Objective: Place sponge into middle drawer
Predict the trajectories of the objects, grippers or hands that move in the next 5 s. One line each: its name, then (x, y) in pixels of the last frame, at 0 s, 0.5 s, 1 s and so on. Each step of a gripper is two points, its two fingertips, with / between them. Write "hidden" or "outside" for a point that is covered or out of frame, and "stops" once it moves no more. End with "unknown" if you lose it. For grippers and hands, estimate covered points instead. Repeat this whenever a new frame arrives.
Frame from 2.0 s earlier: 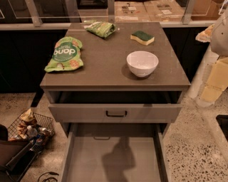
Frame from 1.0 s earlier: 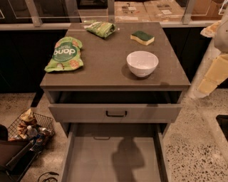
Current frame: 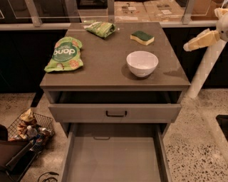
green and yellow sponge: (142, 38) (142, 38) (142, 38) (142, 38) (142, 38) (142, 38) (142, 38) (141, 38) (138, 37) stops
robot gripper: (185, 48)/(215, 11) (178, 45)/(208, 13) (172, 42)/(201, 15) (159, 44)/(184, 20) (146, 45)/(168, 25) (140, 47)/(162, 29) (136, 48)/(158, 33) (136, 44)/(150, 35) (136, 43)/(145, 36) stops

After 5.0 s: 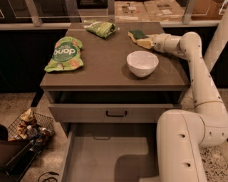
green and yellow sponge: (138, 37) (139, 36) (144, 33) (159, 23) (176, 17) (195, 12) (220, 1) (217, 24) (209, 75) (201, 109) (196, 110)
robot gripper: (138, 42)/(145, 36) (139, 41)/(147, 35) (144, 39)/(151, 32) (158, 30)/(166, 21) (176, 24)/(184, 14) (195, 20)/(204, 9) (223, 9)/(227, 0) (220, 37)/(226, 22) (212, 87)/(219, 74) (205, 120)/(213, 109) (199, 121)/(207, 109)

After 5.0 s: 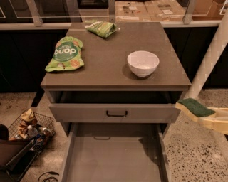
green and yellow sponge: (196, 110) (184, 130) (175, 151) (159, 158) (144, 160) (139, 158) (126, 151) (119, 152) (113, 152) (108, 153) (108, 155)
robot gripper: (199, 121)/(207, 109) (189, 141)/(195, 128) (181, 162)/(185, 147) (165, 169)/(168, 153) (149, 171)/(152, 155) (145, 169)/(147, 152) (132, 160)/(133, 145) (125, 161)/(127, 146) (118, 161)/(120, 147) (113, 162)/(116, 148) (112, 164)/(115, 150)

